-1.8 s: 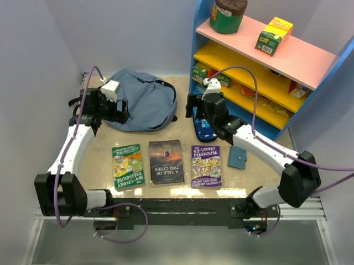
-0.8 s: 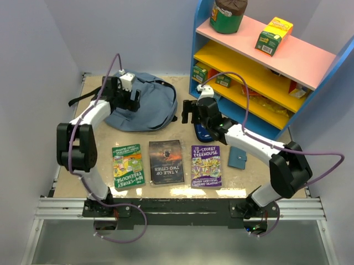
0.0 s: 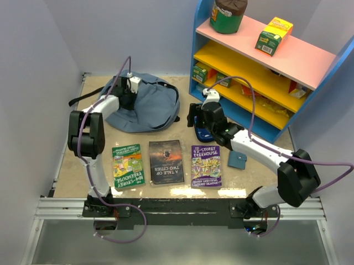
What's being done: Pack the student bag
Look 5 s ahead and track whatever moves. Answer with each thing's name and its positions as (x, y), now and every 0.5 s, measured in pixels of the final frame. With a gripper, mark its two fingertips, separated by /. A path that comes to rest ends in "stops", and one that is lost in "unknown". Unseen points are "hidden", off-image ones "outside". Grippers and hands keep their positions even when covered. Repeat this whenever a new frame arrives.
blue-grey backpack: (142, 103) (142, 113) (142, 123) (143, 132) (143, 142) stops
robot's left gripper: (133, 106)/(133, 106) (129, 76)/(129, 76) (124, 104)/(125, 104) (135, 145)/(137, 146) (136, 122)/(147, 135) (144, 107)/(153, 120) (150, 104)/(151, 120) (156, 113)/(154, 125) (156, 121)/(154, 126) (154, 126)/(154, 127) (154, 119)/(154, 119)
robot's right gripper: (188, 117)/(203, 116) (196, 111)/(212, 112) (209, 96)/(226, 97) (194, 114)/(210, 113) (173, 127)/(188, 121) (166, 129)/(179, 121) (173, 132)/(186, 125) (174, 122)/(187, 115) (172, 125)/(185, 116) (170, 125)/(183, 115) (165, 131)/(176, 121)

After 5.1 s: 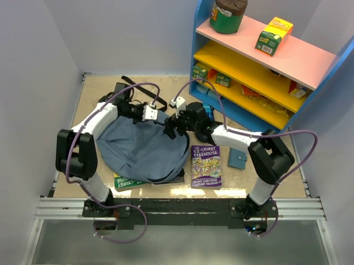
robot's left gripper: (154, 119)/(154, 119) (156, 115)/(153, 127) (155, 123)/(154, 128) (155, 125)/(155, 125) (153, 126)/(153, 126) (148, 138)/(148, 138) (151, 146)/(150, 149) (153, 145)/(153, 147) (154, 138)/(154, 141) (143, 117)/(144, 121) (153, 127)/(152, 132)
robot's right gripper: (164, 131)/(175, 121) (163, 132)/(174, 121) (166, 135)/(176, 125) (169, 134)/(178, 127) (167, 130)/(178, 123) (163, 133)/(176, 128) (155, 136)/(167, 135) (154, 136)/(166, 135) (154, 140)/(155, 140) stops

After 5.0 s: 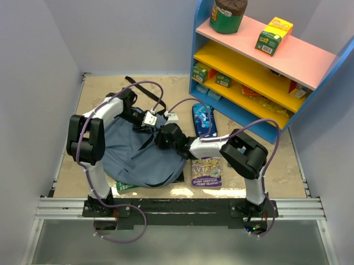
blue-grey backpack: (142, 149) (142, 149) (142, 149) (143, 150) (143, 150) (144, 151) (144, 151) (144, 149) (144, 149) (146, 146) (149, 143)
robot's left gripper: (154, 128)/(152, 133) (154, 126)/(152, 132) (155, 123)/(152, 131) (156, 126)/(154, 129) (153, 132)/(153, 132) (151, 134)/(151, 134) (152, 136)/(152, 136) (152, 137)/(152, 137) (152, 136)/(152, 136) (144, 141)/(144, 141) (134, 149)/(134, 149)
robot's right gripper: (156, 141)/(156, 141) (156, 141)/(156, 141) (156, 141)/(156, 141) (157, 142)/(157, 142) (157, 143)/(157, 143) (160, 142)/(162, 141) (166, 139)/(173, 138) (162, 135)/(169, 135) (165, 134)/(165, 134) (168, 131)/(169, 131) (171, 130)/(171, 130)

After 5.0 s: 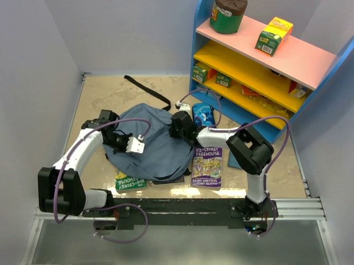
small teal wallet: (237, 157) (237, 157) (237, 157) (237, 157) (237, 157) (237, 157) (237, 157) (237, 157) (235, 156) (232, 149) (210, 131)
robot's left gripper: (134, 151)/(134, 151) (133, 143)/(132, 152) (145, 121)/(148, 128) (146, 126)/(150, 142) (148, 137)/(148, 137) (148, 122)/(148, 122) (143, 128)/(147, 139) (145, 124)/(151, 141) (147, 134)/(147, 134) (146, 131)/(146, 131) (146, 129)/(146, 129)
robot's right gripper: (171, 129)/(171, 129) (166, 126)/(176, 126) (165, 121)/(174, 121) (174, 126)/(183, 126) (200, 126)/(216, 130) (226, 141)/(242, 148) (228, 150)/(241, 154) (228, 150)/(238, 153) (229, 150)/(233, 151) (229, 144)/(230, 144) (224, 120)/(224, 120)

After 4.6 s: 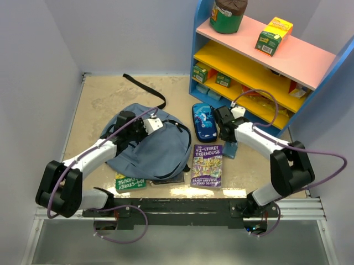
small teal wallet: (231, 147) (202, 125) (168, 114) (159, 126) (152, 138) (154, 139) (151, 141) (149, 142) (151, 142) (151, 141) (149, 139)
robot's left gripper: (146, 130)/(146, 130) (146, 125)/(146, 126) (147, 123)/(147, 123) (146, 123)/(146, 123) (143, 125)/(143, 125) (147, 126)/(147, 126) (149, 129)/(149, 129) (150, 129)/(150, 129) (151, 132)/(151, 132) stops
robot's right gripper: (229, 138)/(229, 138) (218, 110)/(218, 110) (169, 109)/(169, 109) (155, 123)/(155, 123) (157, 133)/(157, 133) (160, 136)/(160, 136) (144, 135)/(144, 135) (145, 135)/(151, 134) (157, 143)/(167, 140) (157, 156)/(161, 154) (156, 139)/(156, 139)

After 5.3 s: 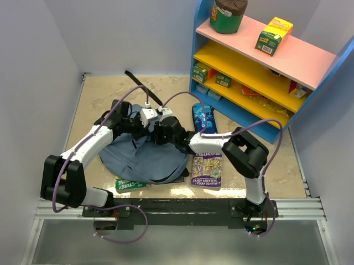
robot's left gripper: (150, 134)/(150, 134) (149, 132)/(149, 132) (148, 132)/(148, 132) (148, 132)/(148, 132) (146, 133)/(146, 133) (141, 128)/(142, 138) (132, 142)/(130, 151) (134, 146)/(134, 147) (130, 147)/(130, 147) (130, 150)/(130, 150) (130, 133)/(128, 146)
robot's right gripper: (151, 137)/(151, 137) (148, 137)/(149, 137) (154, 141)/(154, 141) (144, 141)/(144, 140) (141, 138)/(143, 138) (153, 139)/(161, 138) (151, 151)/(159, 149) (150, 150)/(152, 150) (143, 138)/(143, 138) (141, 137)/(149, 136) (146, 140)/(155, 139)

